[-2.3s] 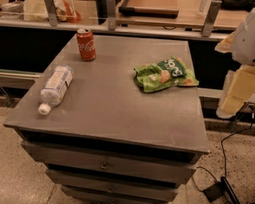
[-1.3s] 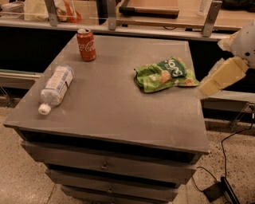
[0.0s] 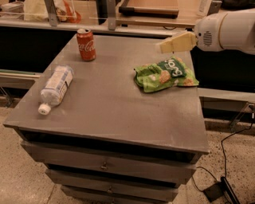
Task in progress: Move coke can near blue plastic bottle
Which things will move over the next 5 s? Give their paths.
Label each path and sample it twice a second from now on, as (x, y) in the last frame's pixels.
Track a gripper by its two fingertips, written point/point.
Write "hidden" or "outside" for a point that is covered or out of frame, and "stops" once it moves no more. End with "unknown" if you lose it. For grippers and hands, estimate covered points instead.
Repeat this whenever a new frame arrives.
robot gripper with yellow fingers: (158, 48)/(181, 33) (151, 48)/(174, 33) (141, 48)/(165, 33) (131, 48)/(155, 33) (119, 48)/(143, 33) (106, 47)/(131, 31) (93, 46)/(117, 30) (84, 46)/(107, 31) (76, 47)/(98, 32) (78, 44)/(91, 34) (82, 42)/(88, 36)

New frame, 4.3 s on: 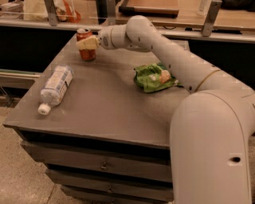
red coke can: (86, 45) (88, 43) (94, 39) (101, 37) (107, 38) (101, 43) (94, 52) (90, 60) (86, 64) (84, 67) (84, 68)
robot gripper with yellow fingers: (77, 45)/(92, 34) (81, 43)/(89, 35) (86, 39)/(93, 33) (92, 37)/(99, 31) (98, 38)/(105, 32) (92, 43)/(99, 36) (85, 52)/(93, 45) (81, 61)/(88, 53) (77, 66)/(85, 58) (75, 69)/(83, 60) (75, 76)/(91, 58)

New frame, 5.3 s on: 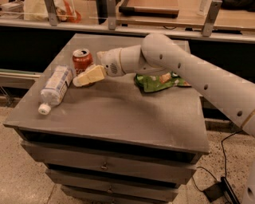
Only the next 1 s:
robot gripper with yellow fingers: (75, 82)/(98, 55) (89, 79)/(114, 50) (104, 75)/(129, 45)

